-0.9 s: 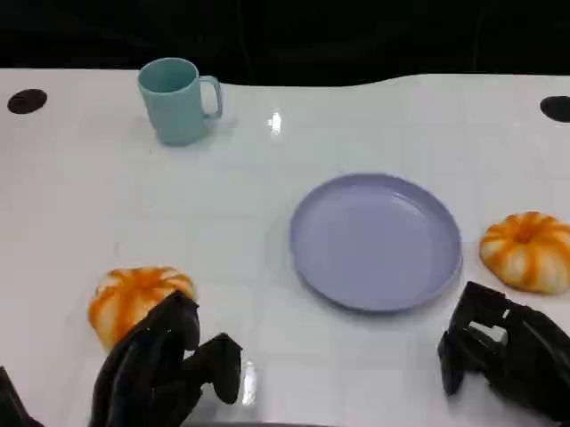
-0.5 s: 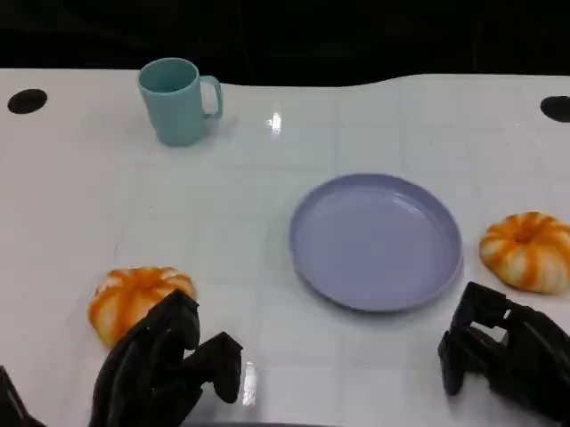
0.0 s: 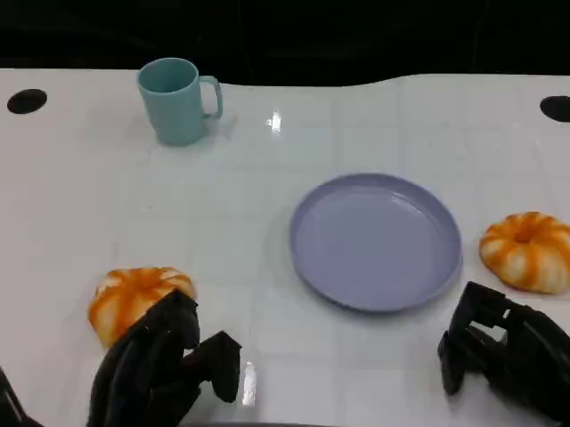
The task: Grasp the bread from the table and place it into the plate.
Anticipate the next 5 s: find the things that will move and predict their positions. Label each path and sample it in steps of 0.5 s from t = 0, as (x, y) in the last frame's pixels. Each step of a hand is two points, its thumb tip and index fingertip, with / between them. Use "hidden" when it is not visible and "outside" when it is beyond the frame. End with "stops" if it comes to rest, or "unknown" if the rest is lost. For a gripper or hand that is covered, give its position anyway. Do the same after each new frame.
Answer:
orange striped bread: (142, 310) (142, 310) (142, 310) (142, 309) (144, 304) (143, 288) (158, 259) (218, 227) (292, 204) (350, 204) (363, 228)
left robot hand: (227, 400)/(191, 347) (217, 349)/(233, 298) (182, 353)/(205, 260) (148, 358)/(187, 263) (145, 339)/(182, 274) (157, 319)/(181, 273) (181, 290)/(200, 252) (242, 261)/(259, 217) (313, 239)/(332, 193) (366, 238)/(391, 192) (369, 255)/(402, 198)

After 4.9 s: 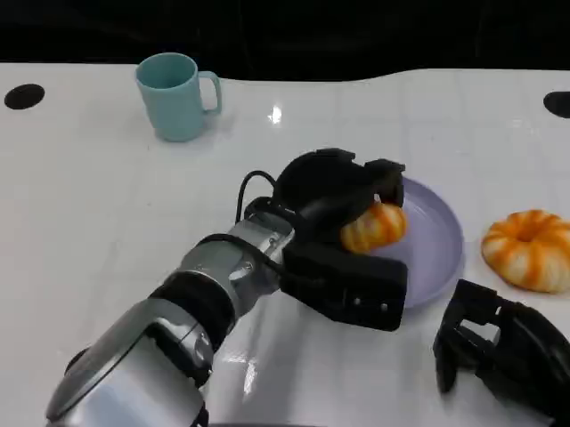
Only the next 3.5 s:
orange striped bread: (359, 222) (378, 252) (367, 264) stops
left robot hand: (370, 254)/(400, 204) (364, 259)/(411, 173) (356, 246)/(410, 146) (333, 261)/(359, 158) (272, 292)/(290, 260) (244, 364)/(231, 323) (227, 407)/(195, 359) (228, 407)/(193, 357)

